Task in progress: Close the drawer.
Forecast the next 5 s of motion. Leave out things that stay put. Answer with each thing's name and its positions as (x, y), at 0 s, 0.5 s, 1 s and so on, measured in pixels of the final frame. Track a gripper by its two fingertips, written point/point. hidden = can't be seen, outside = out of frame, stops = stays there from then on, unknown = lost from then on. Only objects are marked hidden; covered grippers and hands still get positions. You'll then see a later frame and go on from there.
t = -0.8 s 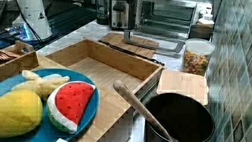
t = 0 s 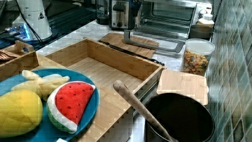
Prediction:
wooden drawer with black handle: (102, 72) (102, 72) (102, 72) (102, 72) (101, 72) (101, 73) (98, 75) (91, 79) (68, 93) (55, 102) (54, 102)
black robot gripper: (134, 16)/(136, 16) (135, 32)/(137, 31) (135, 47)/(137, 47) (139, 55)/(142, 55) (137, 55)/(139, 55) (132, 55)/(135, 54) (130, 56)/(132, 56) (124, 60)/(127, 60) (105, 74)/(108, 73) (95, 82)/(98, 81) (94, 82)/(97, 82)

